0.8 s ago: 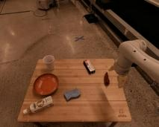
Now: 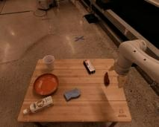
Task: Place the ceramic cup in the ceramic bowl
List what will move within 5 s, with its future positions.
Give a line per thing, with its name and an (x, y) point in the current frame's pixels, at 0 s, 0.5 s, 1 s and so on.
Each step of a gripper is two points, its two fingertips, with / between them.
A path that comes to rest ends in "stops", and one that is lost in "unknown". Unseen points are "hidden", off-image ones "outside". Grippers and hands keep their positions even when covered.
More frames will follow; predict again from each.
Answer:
robot's right gripper: (118, 87)/(108, 71) (118, 87)/(108, 71) (118, 87)/(108, 71) (117, 86)/(108, 71) (104, 74)/(96, 59) (88, 63)/(78, 49) (73, 60)/(62, 48) (61, 62)/(50, 51) (56, 64)/(45, 55) (55, 67)/(45, 59) (54, 69)/(46, 62)

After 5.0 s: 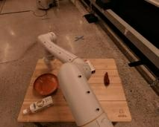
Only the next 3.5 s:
translucent plastic cup: (49, 63) (49, 64) (50, 56) (55, 57) (51, 68) (49, 74) (47, 79) (45, 85)
robot's right gripper: (54, 69)/(46, 62) (51, 66)/(49, 64) (52, 59)/(51, 58) (58, 59)/(57, 59) (56, 71)/(55, 70) (49, 79)/(47, 78) (51, 85)/(39, 80) (52, 87)/(36, 80)

